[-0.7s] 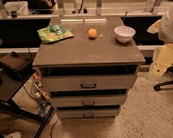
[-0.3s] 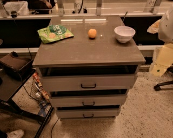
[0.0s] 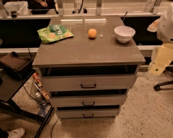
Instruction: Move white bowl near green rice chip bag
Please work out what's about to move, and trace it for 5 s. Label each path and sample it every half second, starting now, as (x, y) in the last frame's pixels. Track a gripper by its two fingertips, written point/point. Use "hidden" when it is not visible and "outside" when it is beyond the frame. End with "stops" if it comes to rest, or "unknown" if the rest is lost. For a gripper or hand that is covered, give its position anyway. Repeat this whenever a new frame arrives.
robot gripper: (153, 75)/(148, 30) (141, 65)/(135, 25) (136, 58)/(131, 22) (133, 53)/(131, 20) (131, 50)/(129, 20) (128, 50)/(127, 22) (127, 50)/(126, 24) (127, 49)/(126, 29) (127, 44)/(127, 36) (126, 43)/(126, 39) (126, 41)/(126, 37)

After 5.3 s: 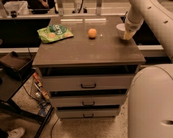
white bowl: (126, 32) (123, 21) (116, 14) (101, 17) (86, 20) (74, 25) (68, 31) (63, 36) (61, 40) (58, 41) (57, 42)
robot gripper: (126, 39)/(126, 34) (123, 31)/(123, 26) (116, 27)/(116, 20) (104, 30)/(103, 23) (92, 33)/(90, 25) (82, 37)/(79, 28) (76, 41)/(73, 34) (71, 45)/(67, 38) (69, 48)/(65, 42) (66, 49)/(62, 43) (66, 51)/(60, 44)

